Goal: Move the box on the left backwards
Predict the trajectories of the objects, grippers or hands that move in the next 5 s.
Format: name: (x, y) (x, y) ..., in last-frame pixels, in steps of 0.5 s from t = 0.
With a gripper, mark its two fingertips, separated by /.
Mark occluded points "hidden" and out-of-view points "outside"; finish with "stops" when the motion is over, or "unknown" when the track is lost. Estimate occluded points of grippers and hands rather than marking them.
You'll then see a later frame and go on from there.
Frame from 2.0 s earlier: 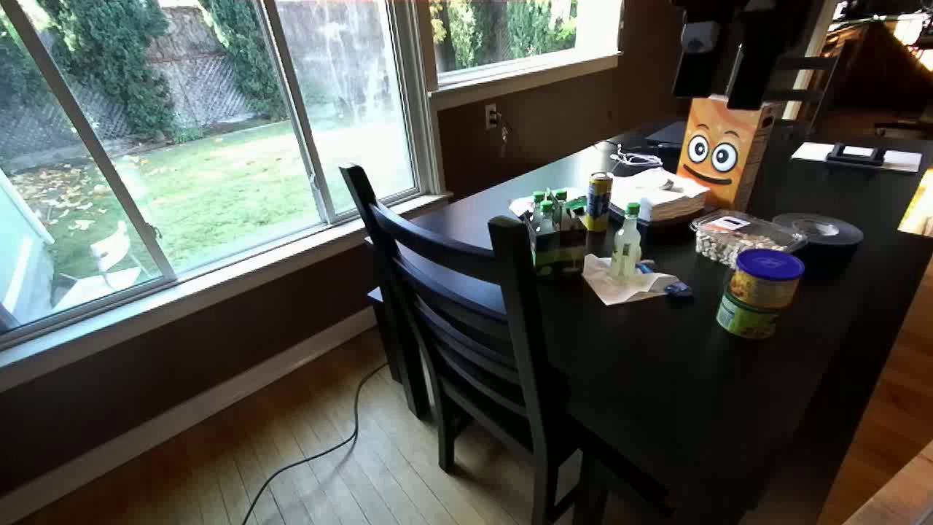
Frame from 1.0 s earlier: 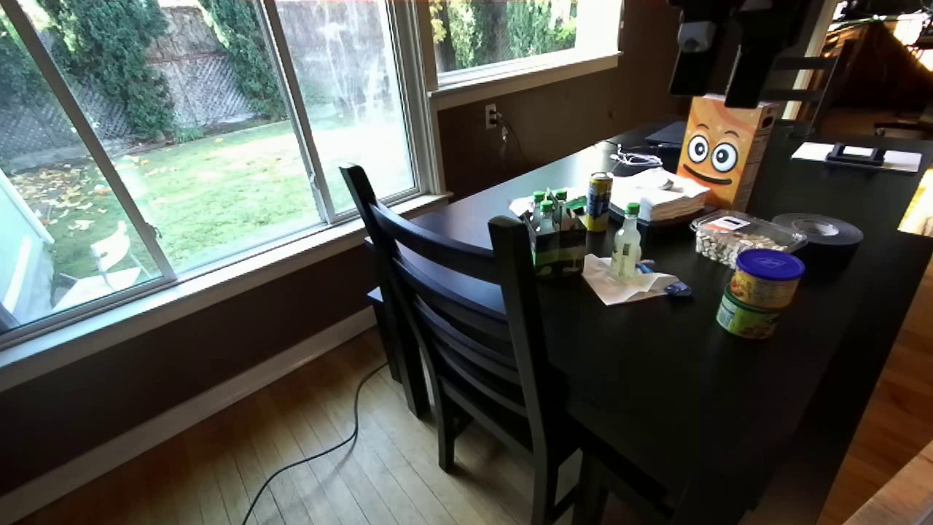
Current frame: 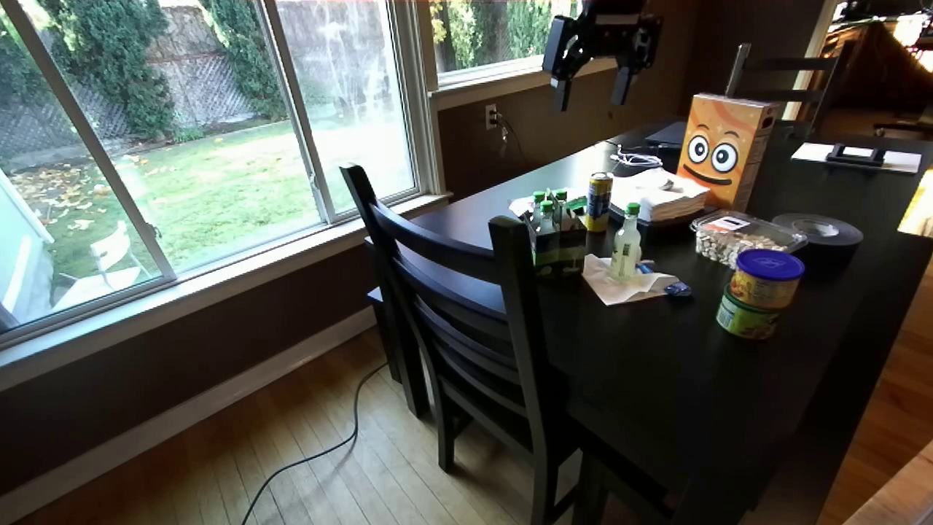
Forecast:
gripper: (616, 103)/(563, 109) (607, 110)/(555, 120) (606, 110)/(554, 120) (612, 135)/(566, 139) (602, 164)/(560, 168) (583, 177)/(560, 180) (574, 187)/(560, 189) (568, 195)/(555, 197) (560, 197)/(550, 198) (556, 204)/(551, 205) (548, 199)/(547, 199)

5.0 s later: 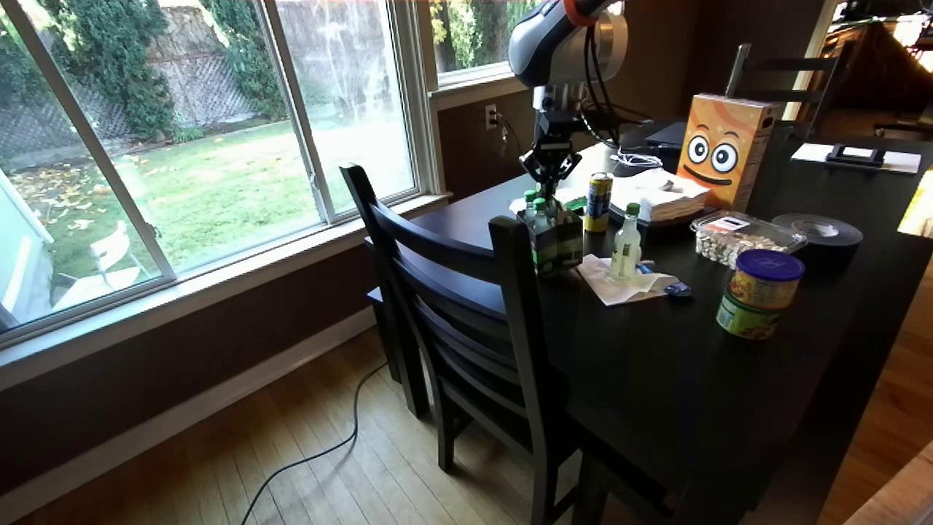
green and black bottle carton: (553, 238) (548, 225) (566, 223) (588, 246) (614, 265) (616, 270) (625, 281) (637, 296) (649, 311) (667, 327) (679, 339)
gripper: (548, 199)/(547, 199) (545, 185)/(543, 185) (562, 179)/(561, 179) (586, 198)/(584, 198) (611, 214)/(610, 214) (616, 214)/(615, 214) (616, 236)/(614, 237) (630, 251)/(628, 251) (651, 257)/(649, 257) (676, 279)/(675, 280) (687, 284)/(686, 285)

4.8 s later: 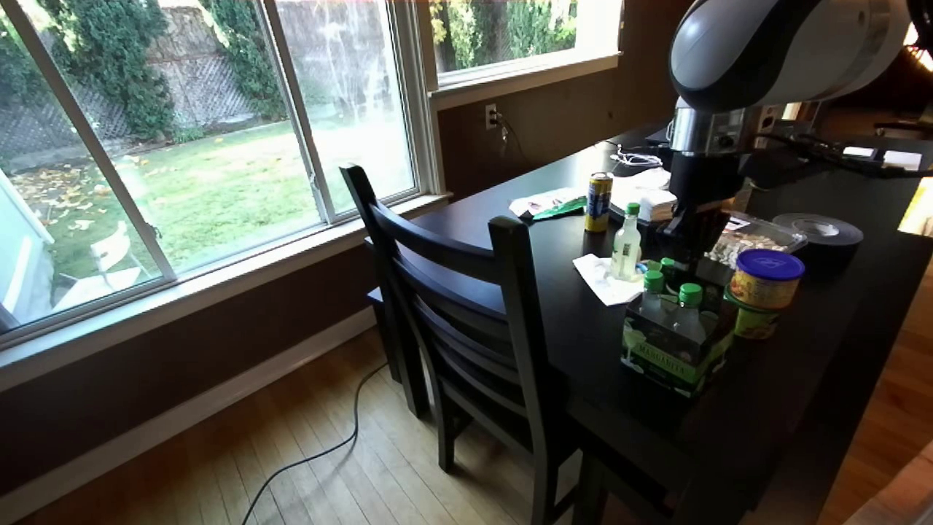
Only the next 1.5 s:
gripper: (684, 283)/(683, 283) (691, 281)/(683, 287) (694, 221)/(668, 235) (681, 97)/(635, 109)

